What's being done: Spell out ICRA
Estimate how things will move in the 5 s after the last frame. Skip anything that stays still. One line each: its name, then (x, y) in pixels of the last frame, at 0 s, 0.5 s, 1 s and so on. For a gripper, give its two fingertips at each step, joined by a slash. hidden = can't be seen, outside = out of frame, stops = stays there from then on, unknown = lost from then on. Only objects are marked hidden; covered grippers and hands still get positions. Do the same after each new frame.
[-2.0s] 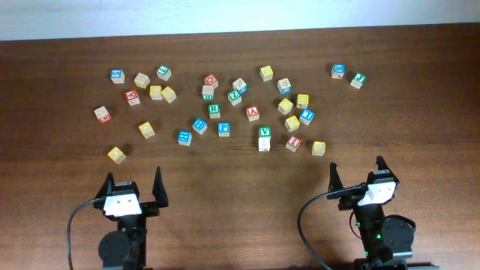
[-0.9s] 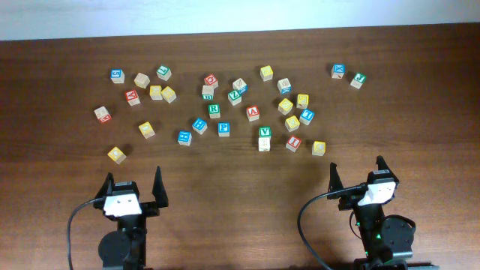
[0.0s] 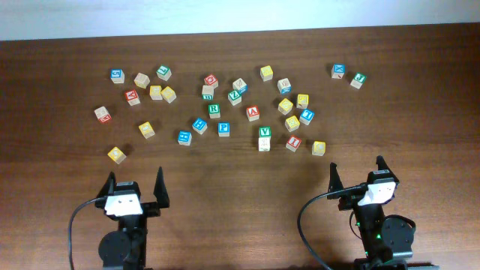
robot's left gripper: (114, 174)/(155, 170) (124, 158)/(169, 170) (126, 139)/(171, 156) (176, 123)/(207, 135) (192, 131)/(230, 134) (198, 105)/(234, 107) (200, 91)/(235, 85) (190, 105)/(225, 98) (210, 114)/(244, 111) (185, 90)/(218, 82) (163, 100)/(198, 91)

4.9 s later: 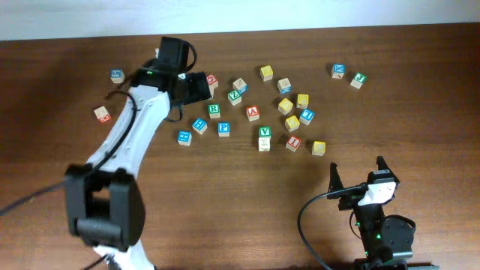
robot's left gripper: (170, 99)/(203, 90) (143, 122)/(176, 105) (154, 136)/(188, 122) (156, 142)/(197, 132) (140, 142)/(181, 128) (112, 159)/(148, 133) stops
robot's right gripper: (333, 164)/(372, 159) (333, 164)/(372, 159) (333, 164)/(372, 159) (333, 164)/(372, 159) (333, 164)/(372, 159) (305, 183)/(330, 162) (329, 176)/(354, 146) (287, 121)/(313, 111) (277, 124)/(306, 136) (281, 135)/(300, 145) (286, 139)/(298, 145)

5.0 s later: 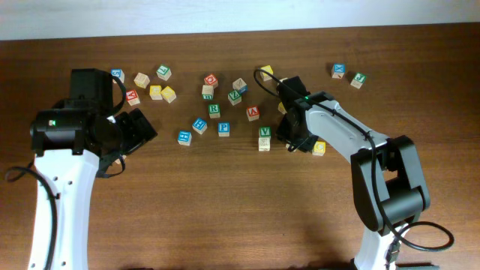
red letter I block: (293, 143) (292, 143) hidden hidden hidden hidden hidden (224, 167) stops
yellow letter C block: (319, 149) (319, 149) (319, 149) (319, 149) (319, 149) (319, 149) (319, 149) (319, 149) (318, 149) (314, 151) (262, 161)
robot's right gripper: (286, 139)/(298, 145) (288, 142)/(294, 144) (248, 155)/(254, 155) (220, 167)/(226, 166) (218, 166)/(228, 165) (218, 165)/(226, 164) (221, 154)/(235, 154) (317, 138)/(335, 143) (309, 147)/(325, 149) (308, 148)/(314, 149) (240, 160)/(247, 160)

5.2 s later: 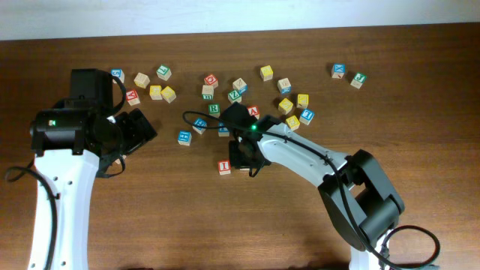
robot's right gripper: (240, 162)/(247, 162) (239, 162)/(246, 161) (235, 163)/(247, 162) (245, 110)/(275, 110) (257, 103)/(291, 108) (228, 94)/(262, 96) (213, 82)/(247, 81) (200, 102)/(223, 96) (201, 111)/(221, 108) (209, 111)/(216, 111) (249, 117)/(259, 116)

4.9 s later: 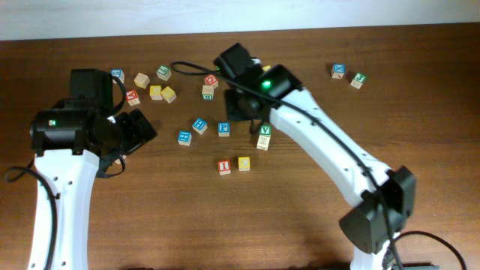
green letter R block: hidden (259, 171) (265, 161) hidden hidden hidden hidden hidden hidden (264, 174) (264, 170)
robot's right gripper: (238, 108)/(247, 107) (253, 171)/(262, 170) (261, 160)/(268, 159) (264, 129)/(270, 129) (264, 132)/(271, 131) (259, 137)/(267, 136) (268, 141)/(276, 140) (255, 170)/(281, 167) (247, 194)/(264, 185) (255, 189)/(260, 187) (261, 173)/(265, 175)

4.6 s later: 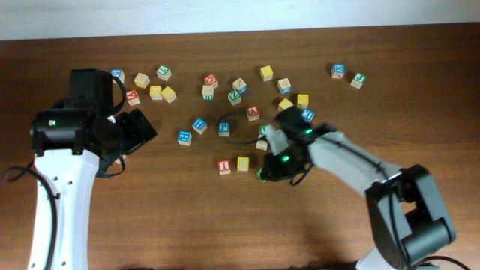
red letter A block: (253, 113) (253, 113) (253, 113) (253, 113) (253, 113) (253, 113) hidden hidden hidden hidden (287, 162)
green letter V block: (265, 132) (265, 132) (263, 130) (260, 125) (258, 124) (258, 124) (258, 124) (258, 124) (258, 124) (259, 125) (261, 128)
robot's right gripper: (263, 178)/(267, 177) (263, 168)/(269, 173) (285, 150)/(286, 151) (263, 136)/(263, 136) (258, 117)/(265, 118) (243, 103)/(266, 99) (245, 115)/(260, 111) (249, 103)/(259, 100) (249, 113)/(260, 110) (259, 104)/(266, 102) (285, 155)/(291, 153)

